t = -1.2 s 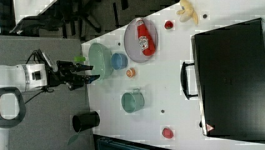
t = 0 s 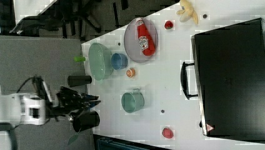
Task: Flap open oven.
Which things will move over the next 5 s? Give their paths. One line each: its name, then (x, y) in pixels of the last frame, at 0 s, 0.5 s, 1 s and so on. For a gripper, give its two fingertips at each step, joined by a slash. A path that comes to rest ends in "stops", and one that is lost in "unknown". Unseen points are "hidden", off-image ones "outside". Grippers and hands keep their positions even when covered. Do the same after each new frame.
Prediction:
oven door with black handle: (196, 80) (196, 80) (196, 80) (196, 80) (196, 80) (196, 80) (192, 80) (188, 79) stops
black two-finger gripper: (99, 97)/(101, 102) (130, 98)/(132, 103) (157, 98)/(160, 101) (168, 92)/(170, 94) (180, 86)/(179, 87) (191, 81)/(189, 81) (184, 79)/(183, 79) (178, 78)/(177, 78) (178, 79)/(177, 79) (168, 76)/(168, 76) (139, 67)/(141, 69)

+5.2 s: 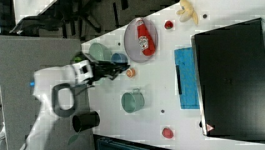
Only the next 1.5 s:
black two-finger gripper: (128, 63)/(130, 66) (118, 74)/(120, 77) (108, 84)/(110, 88) (103, 90)/(104, 94)

